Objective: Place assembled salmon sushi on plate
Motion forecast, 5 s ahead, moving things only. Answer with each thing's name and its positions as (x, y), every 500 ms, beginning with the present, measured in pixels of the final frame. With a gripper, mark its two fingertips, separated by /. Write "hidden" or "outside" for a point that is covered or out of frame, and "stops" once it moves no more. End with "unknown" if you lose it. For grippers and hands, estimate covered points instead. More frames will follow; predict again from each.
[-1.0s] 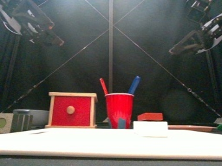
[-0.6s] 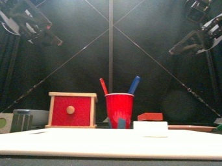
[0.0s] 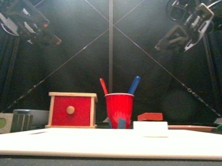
red and white salmon sushi: (151, 125) (151, 125) (151, 125) (151, 125) (151, 125) (155, 125) (157, 118) (176, 108) (183, 107) (176, 119) (175, 122)
robot's left gripper: (62, 42)/(48, 24) (61, 43)/(47, 26) (63, 44)/(50, 26) (62, 53)/(51, 38) (60, 57)/(50, 42) (59, 58)/(49, 44) (58, 60)/(48, 46) (58, 61)/(48, 45) (60, 65)/(54, 51) (61, 66)/(56, 53) (61, 66)/(56, 53)
robot's right gripper: (162, 41)/(160, 44) (149, 22)/(147, 48) (171, 64)/(194, 86) (149, 88)/(177, 98) (132, 111)/(164, 118) (135, 121)/(166, 126) (140, 116)/(164, 119) (180, 93)/(197, 95) (169, 103)/(184, 107) (167, 120)/(182, 121) (162, 119)/(181, 121)

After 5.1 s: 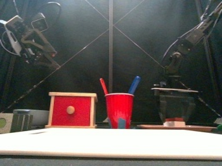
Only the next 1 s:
robot's left gripper: (61, 66)/(56, 53) (62, 63)/(57, 49) (66, 53)/(59, 37)
robot's right gripper: (162, 118)/(181, 120) (160, 81)/(174, 89) (150, 58)/(153, 68)

